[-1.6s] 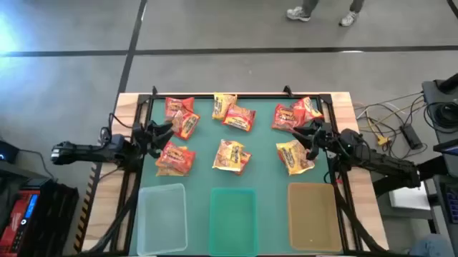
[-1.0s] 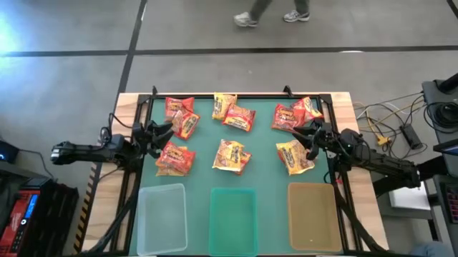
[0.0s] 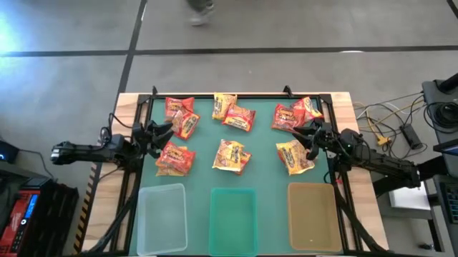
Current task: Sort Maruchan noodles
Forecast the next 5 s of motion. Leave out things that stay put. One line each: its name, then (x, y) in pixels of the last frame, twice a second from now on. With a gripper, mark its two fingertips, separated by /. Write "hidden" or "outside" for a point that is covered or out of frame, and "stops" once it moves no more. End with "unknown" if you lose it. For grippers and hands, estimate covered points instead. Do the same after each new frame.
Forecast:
robot's left gripper: (173, 124)/(174, 131) (173, 124)/(174, 131) (173, 124)/(174, 131) (173, 124)/(174, 131) (173, 124)/(174, 131) (172, 123)/(173, 129) (172, 123)/(173, 129) (172, 123)/(173, 129) (173, 123)/(172, 129) (179, 121)/(181, 128) (193, 124)/(199, 130)
robot's right gripper: (290, 135)/(291, 131) (290, 135)/(291, 131) (290, 135)/(291, 131) (290, 135)/(291, 131) (290, 134)/(291, 130) (292, 128)/(294, 125) (292, 129)/(293, 125) (292, 129)/(293, 125) (293, 127)/(294, 124) (295, 124)/(296, 121) (286, 126)/(289, 123)

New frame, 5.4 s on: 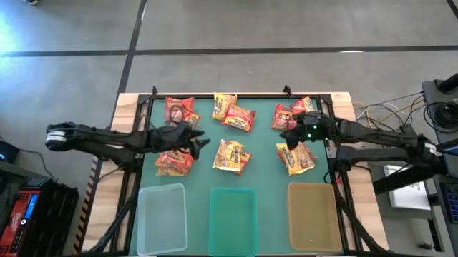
red noodle packet: (235, 159) (235, 159) (235, 159) (235, 159) (238, 159) (241, 159) (242, 159) (242, 160) (245, 160) (249, 161) (251, 161)
robot's left gripper: (206, 134)/(210, 140) (214, 153)/(218, 159) (219, 158)/(222, 163) (219, 160)/(223, 166) (223, 161)/(226, 168) (223, 162)/(226, 169) (224, 160)/(227, 167) (225, 157)/(228, 164) (225, 158)/(228, 165) (230, 160)/(233, 167) (230, 161)/(232, 168)
robot's right gripper: (280, 135)/(282, 133) (268, 138)/(270, 136) (259, 146)/(261, 144) (251, 148)/(254, 146) (242, 147)/(246, 145) (236, 147)/(240, 145) (233, 141)/(237, 138) (233, 142)/(238, 138) (239, 145)/(245, 142) (238, 144)/(244, 142) (234, 151)/(239, 148)

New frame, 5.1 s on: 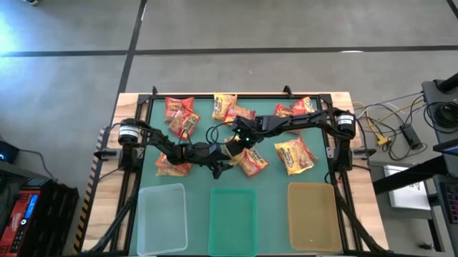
yellow noodle packet: (235, 149) (235, 150) (235, 151) (235, 151) (235, 151) (235, 151) (236, 151) (237, 151) (238, 151) (253, 161) (281, 194)
robot's left gripper: (230, 161)/(232, 168) (230, 160)/(233, 167) (229, 158)/(232, 165) (227, 153)/(231, 160) (227, 153)/(231, 160) (227, 153)/(231, 160) (228, 153)/(232, 160) (224, 152)/(228, 159) (221, 145)/(225, 151) (219, 132)/(223, 138) (219, 134)/(223, 140)
robot's right gripper: (234, 151)/(239, 148) (235, 150)/(237, 148) (236, 149)/(236, 149) (234, 150)/(235, 149) (235, 152)/(241, 148) (231, 153)/(239, 149) (232, 153)/(238, 149) (236, 152)/(238, 150) (239, 150)/(240, 149) (259, 164)/(259, 163) (288, 196)/(288, 194)

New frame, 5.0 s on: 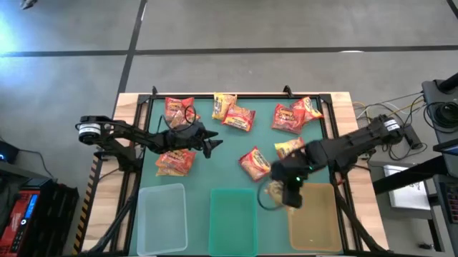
yellow noodle packet: (281, 194) (309, 196) (310, 197) stops
red noodle packet: (256, 164) (256, 164) (256, 164) (256, 164) (256, 164) (256, 164) (257, 164) (256, 160) (253, 154) (251, 147) (250, 145)
robot's left gripper: (219, 134)/(223, 140) (220, 137)/(223, 144) (220, 137)/(223, 144) (222, 137)/(225, 144) (223, 139)/(227, 146) (237, 151)/(240, 158) (245, 161)/(248, 167) (240, 157)/(244, 164) (237, 145)/(242, 152) stops
robot's right gripper: (288, 196)/(288, 194) (311, 200)/(311, 198) (311, 201)/(310, 197) (298, 182)/(298, 178) (276, 165)/(278, 160) (266, 159)/(270, 154) (267, 153)/(271, 149) (264, 156)/(267, 152) (259, 156)/(263, 152) (260, 151)/(264, 146) (261, 142)/(266, 138)

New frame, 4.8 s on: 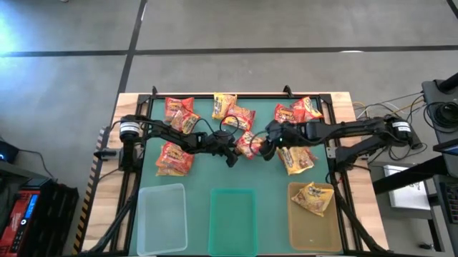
red noodle packet: (250, 145) (248, 145) (248, 145) (247, 145) (247, 144) (246, 145) (245, 147) (242, 150) stops
robot's left gripper: (236, 147)/(240, 153) (236, 146)/(240, 154) (236, 146)/(240, 153) (235, 144)/(240, 152) (235, 144)/(240, 151) (234, 142)/(239, 149) (236, 138)/(241, 146) (229, 140)/(233, 147) (232, 151)/(236, 158) (231, 153)/(235, 160) (229, 154)/(233, 161)
robot's right gripper: (261, 143)/(266, 138) (261, 140)/(267, 137) (256, 141)/(263, 140) (251, 143)/(257, 142) (251, 144)/(255, 142) (251, 142)/(254, 141) (252, 144)/(255, 142) (249, 154)/(251, 151) (246, 154)/(248, 150) stops

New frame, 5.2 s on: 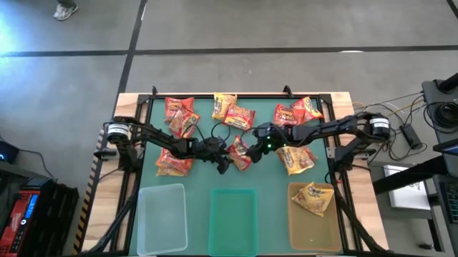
red noodle packet: (240, 153) (241, 153) (242, 153) (242, 154) (240, 163) (238, 178) (236, 192) (237, 199) stops
robot's left gripper: (229, 153)/(233, 160) (228, 153)/(233, 159) (230, 152)/(234, 159) (225, 150)/(228, 157) (211, 144)/(216, 151) (210, 139)/(215, 145) (213, 136)/(218, 144) (213, 136)/(218, 143) (214, 136)/(218, 143) (214, 137)/(219, 145) (229, 139)/(234, 147)
robot's right gripper: (245, 155)/(250, 151) (243, 157)/(247, 153) (244, 156)/(246, 154) (245, 158)/(247, 155) (242, 170)/(242, 166) (242, 192)/(242, 187) (244, 199)/(243, 194) (242, 199)/(242, 192) (239, 168)/(242, 161) (248, 143)/(252, 137) (247, 130)/(250, 125)

